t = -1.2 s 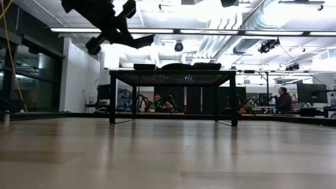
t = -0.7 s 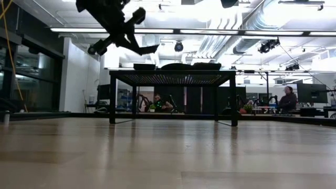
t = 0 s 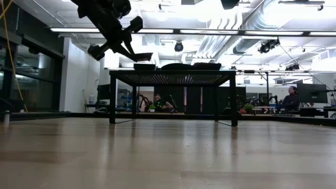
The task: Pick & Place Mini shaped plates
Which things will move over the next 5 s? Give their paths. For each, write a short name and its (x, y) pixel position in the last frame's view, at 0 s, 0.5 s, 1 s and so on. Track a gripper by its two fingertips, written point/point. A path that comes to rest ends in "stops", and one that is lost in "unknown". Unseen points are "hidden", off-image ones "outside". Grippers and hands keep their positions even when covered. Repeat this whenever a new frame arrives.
small dark shaped plate: (142, 57) (144, 61) (146, 66) stops
robot's left gripper: (136, 59)/(136, 59) (137, 63)/(137, 63) (139, 66)/(139, 66) (140, 65)/(140, 66) (140, 65)/(140, 66) (142, 63)/(138, 66) (142, 62)/(137, 66) (141, 62)/(137, 66) (140, 59)/(135, 63) (134, 62)/(129, 66) (126, 46)/(122, 49)

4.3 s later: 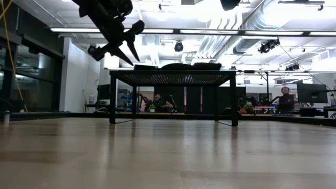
robot's left gripper: (138, 60)/(133, 63) (129, 57)/(124, 60) (115, 43)/(115, 43) (105, 31)/(105, 31) (110, 26)/(110, 26) (102, 41)/(102, 41) (98, 47)/(98, 47) (95, 73)/(95, 73) (96, 60)/(96, 60) stops
robot's right gripper: outside outside outside (251, 10)/(250, 15) (261, 10)/(259, 15) (264, 41)/(262, 45) (261, 42)/(258, 46) (257, 63)/(254, 65) stops

